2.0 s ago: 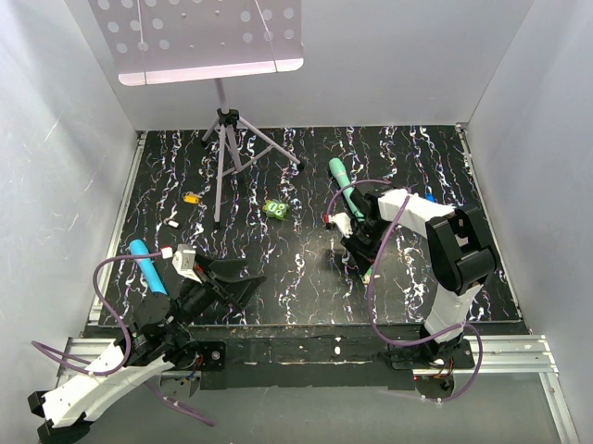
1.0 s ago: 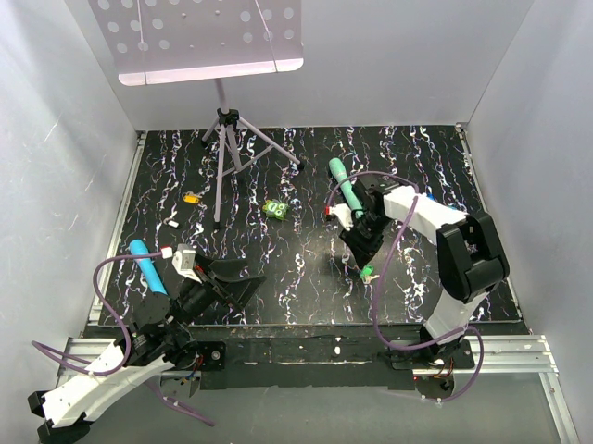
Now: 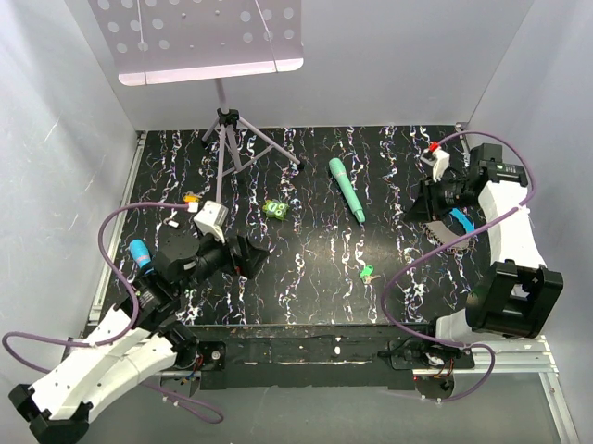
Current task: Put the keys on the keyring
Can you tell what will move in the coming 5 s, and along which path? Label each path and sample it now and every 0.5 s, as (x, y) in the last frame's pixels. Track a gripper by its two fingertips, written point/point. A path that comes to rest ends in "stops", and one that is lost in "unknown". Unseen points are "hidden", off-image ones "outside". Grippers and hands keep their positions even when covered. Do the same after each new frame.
robot's left gripper: (239, 239)/(268, 250) (226, 238)/(254, 243) (227, 233)/(255, 240) (222, 232)/(251, 237) stops
robot's right gripper: (403, 219)/(406, 217) (410, 216)/(414, 215) (414, 214)/(418, 212) (424, 210)/(427, 209) (430, 208)/(433, 207) (425, 210)/(428, 206) (426, 210)/(428, 204) (422, 212)/(424, 207) stops

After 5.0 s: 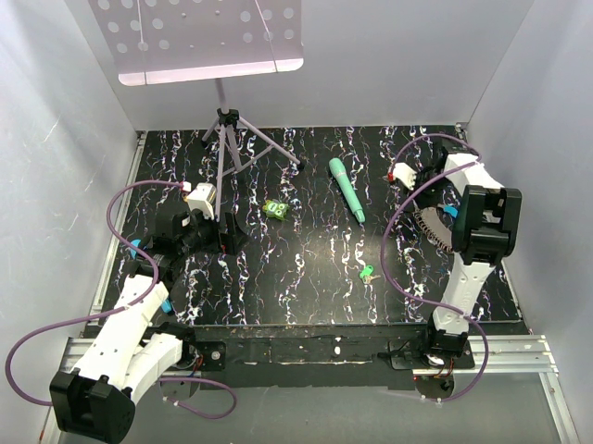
large metal keyring with blue handle: (442, 226) (423, 205) (377, 202) (331, 224) (283, 262) (282, 266) (283, 269) (284, 271) (290, 271) stops
robot's left gripper: (219, 232)/(248, 236) (220, 232)/(248, 236) (224, 227)/(251, 235) (231, 224)/(254, 244) (243, 240)/(255, 253) (250, 242)/(259, 253) (265, 246)/(271, 253) (270, 248)/(276, 263) (279, 251)/(285, 269) (276, 245)/(285, 264) (279, 245)/(284, 259)
robot's right gripper: (420, 208)/(420, 208) (422, 182)/(422, 182) (388, 160)/(388, 160) (337, 189)/(337, 189) (285, 239)/(285, 239) (279, 244)/(279, 244) (278, 243)/(278, 243) (279, 246)/(279, 246) stops

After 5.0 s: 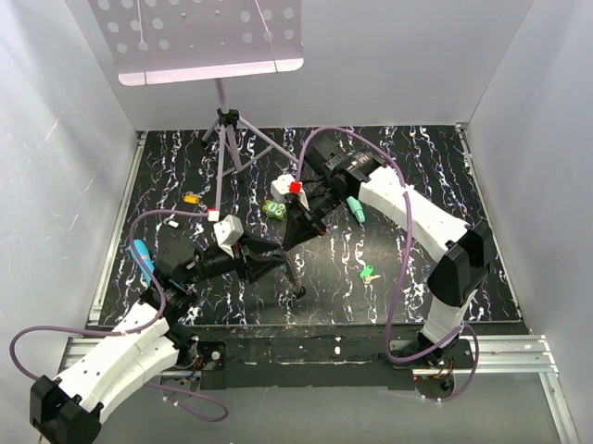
large metal keyring with blue handle: (291, 273) (287, 274) (287, 274) (281, 279) (275, 277) (276, 273) (275, 271) (274, 271) (278, 272) (277, 274) (287, 269)
robot's left gripper: (279, 246)/(284, 258) (282, 249)/(284, 254) (281, 249)/(281, 250) (277, 255)/(277, 256) (272, 250)/(273, 252) (271, 246)/(272, 248) (270, 245)/(271, 246) (270, 243)/(270, 245) (270, 244)/(270, 246) (270, 245)/(270, 247) (265, 243)/(272, 259)

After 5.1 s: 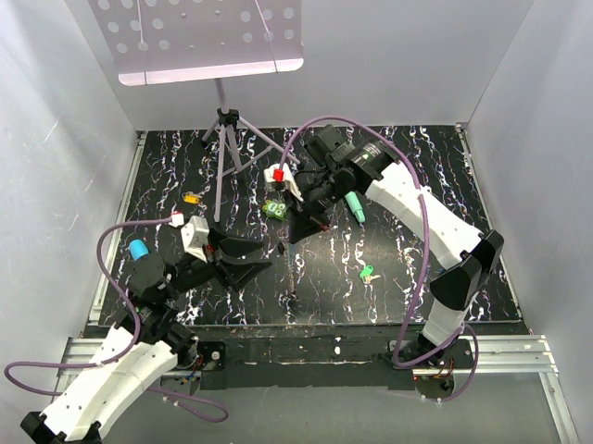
large metal keyring with blue handle: (290, 267) (296, 264) (294, 264) (295, 265) (294, 266) (293, 266) (292, 266) (287, 263) (283, 252) stops
robot's left gripper: (264, 243)/(272, 259) (277, 242)/(283, 256) (286, 234)/(290, 244) (287, 234)/(291, 244) (289, 238)/(291, 244) (288, 237)/(291, 243) (289, 239)/(290, 241) (282, 242)/(283, 243) (274, 222)/(275, 223) stops
robot's right gripper: (290, 241)/(290, 241) (298, 237)/(298, 237) (295, 238)/(295, 238) (295, 239)/(295, 239) (294, 240)/(294, 240) (294, 240)/(294, 240) (294, 240)/(294, 240) (295, 238)/(291, 229) (296, 229)/(293, 221) (284, 221)/(283, 216) (280, 222)/(278, 217)

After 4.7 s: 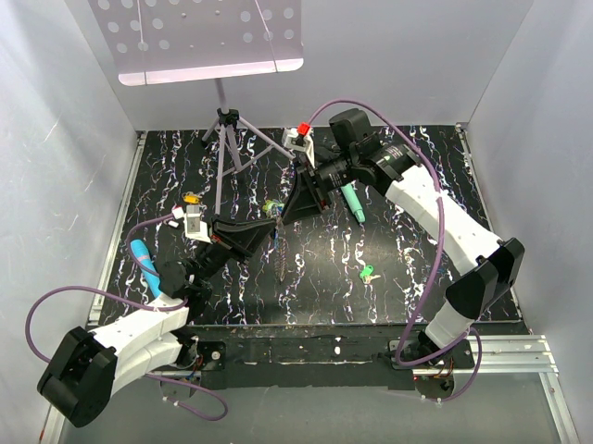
large metal keyring with blue handle: (280, 251) (282, 251) (288, 254) (308, 263) (296, 264) (292, 265) (291, 267) (294, 268) stops
robot's left gripper: (274, 219)/(274, 220) (274, 219)/(275, 220) (272, 219)/(274, 225) (268, 234)/(278, 251) (282, 238)/(287, 252) (288, 234)/(292, 244) (291, 238)/(293, 242) (293, 240)/(294, 242) stops
robot's right gripper: (282, 221)/(280, 217) (277, 224)/(276, 220) (277, 224)/(277, 224) (299, 237)/(299, 237) (300, 238)/(300, 238) (297, 241)/(297, 241) (296, 242)/(296, 242) (296, 243)/(296, 243) (297, 244)/(297, 244) (296, 245)/(296, 245) (296, 249)/(294, 243)

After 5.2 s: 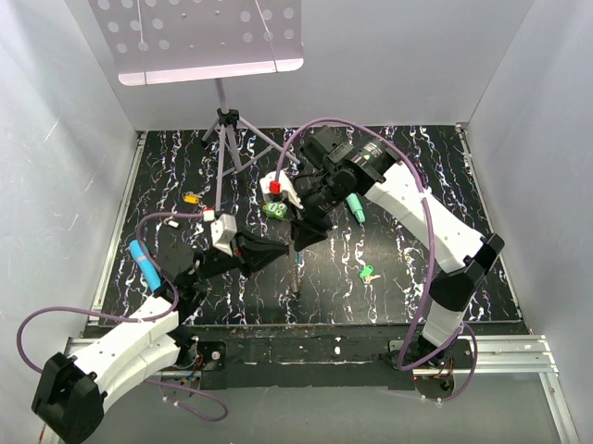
large metal keyring with blue handle: (296, 269) (287, 263) (278, 262) (286, 261) (283, 264) (287, 254) (296, 270) (295, 268) (289, 266) stops
robot's left gripper: (288, 245)/(288, 247) (278, 235)/(278, 236) (277, 233)/(277, 235) (277, 233)/(277, 235) (273, 232)/(275, 238) (258, 220)/(275, 254) (260, 239)/(277, 264) (267, 240)/(279, 270) (270, 245)/(279, 276) (273, 247)/(281, 276) (275, 246)/(283, 275)
robot's right gripper: (295, 249)/(292, 240) (305, 246)/(300, 235) (285, 233)/(282, 227) (280, 238)/(279, 235) (278, 236)/(278, 236) (285, 234)/(285, 234) (295, 243)/(295, 243) (296, 246)/(296, 246) stops

